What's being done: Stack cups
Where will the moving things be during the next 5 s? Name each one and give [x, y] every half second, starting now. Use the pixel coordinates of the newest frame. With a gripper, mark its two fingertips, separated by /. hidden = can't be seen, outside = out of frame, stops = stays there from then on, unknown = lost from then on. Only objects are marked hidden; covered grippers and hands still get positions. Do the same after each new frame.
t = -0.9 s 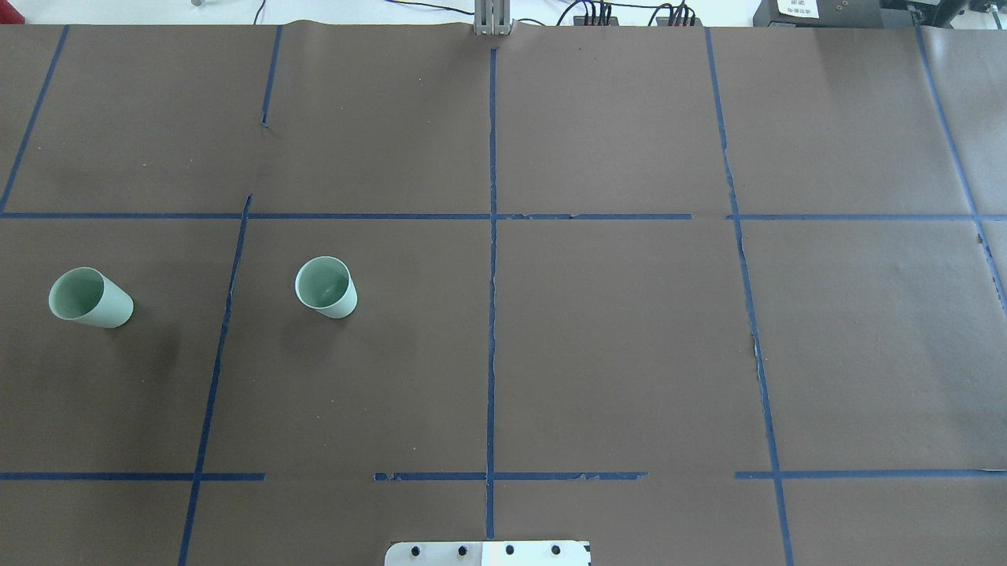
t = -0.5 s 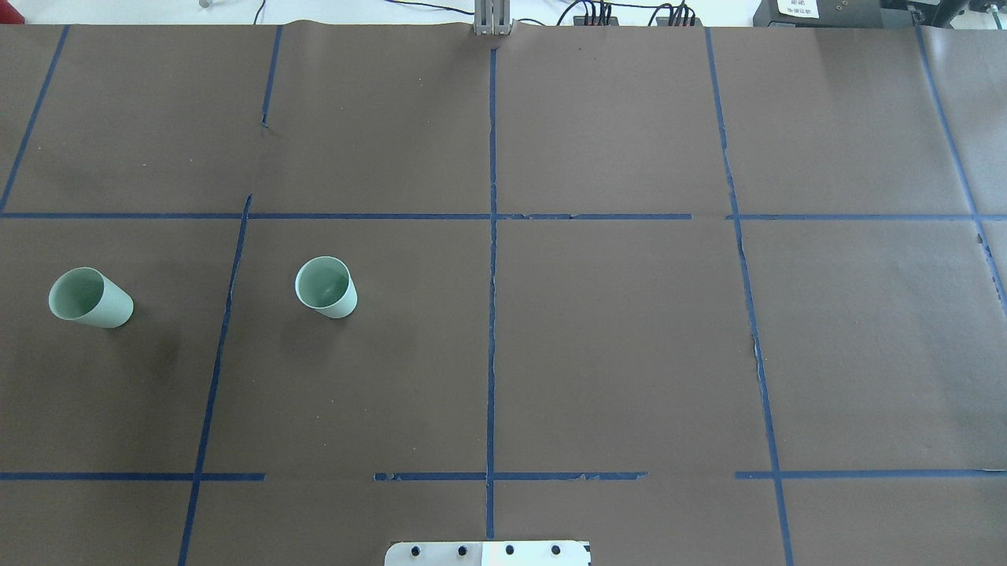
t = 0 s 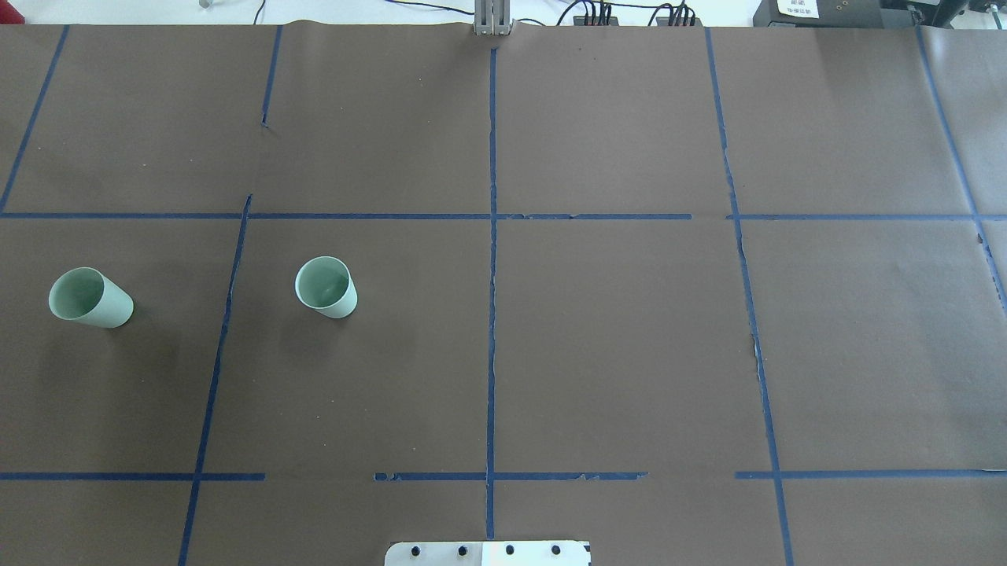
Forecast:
pale green cup: [91, 299] [91, 299] [91, 299] [91, 299] [91, 299] [91, 299] [93, 280] [97, 254] [151, 234] [203, 233] [274, 246]
black robot gripper: outside outside outside [64, 284]/[12, 287] [83, 295]/[31, 300] [76, 300]/[63, 303] [74, 284]/[65, 288] [75, 258]/[66, 261] [129, 240]/[119, 244] [181, 241]/[172, 244] [254, 252]/[245, 256]

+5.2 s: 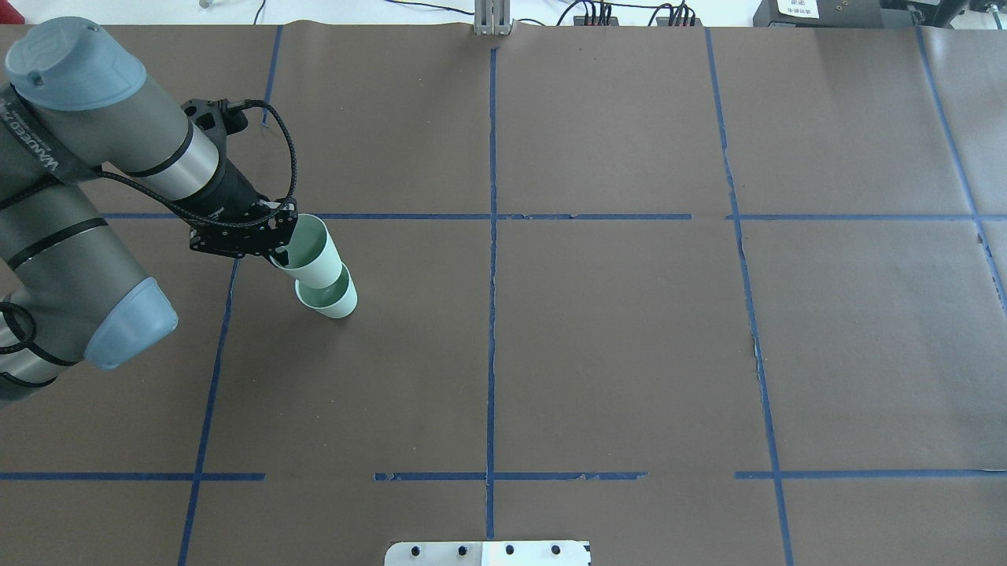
pale green cup: [307, 252] [308, 262] [322, 283] stops
black robot gripper: [288, 258]/[279, 261] [288, 265]/[277, 269] [299, 267]/[267, 277] [234, 219]/[180, 225] [155, 165]/[84, 163] outside outside outside outside outside outside

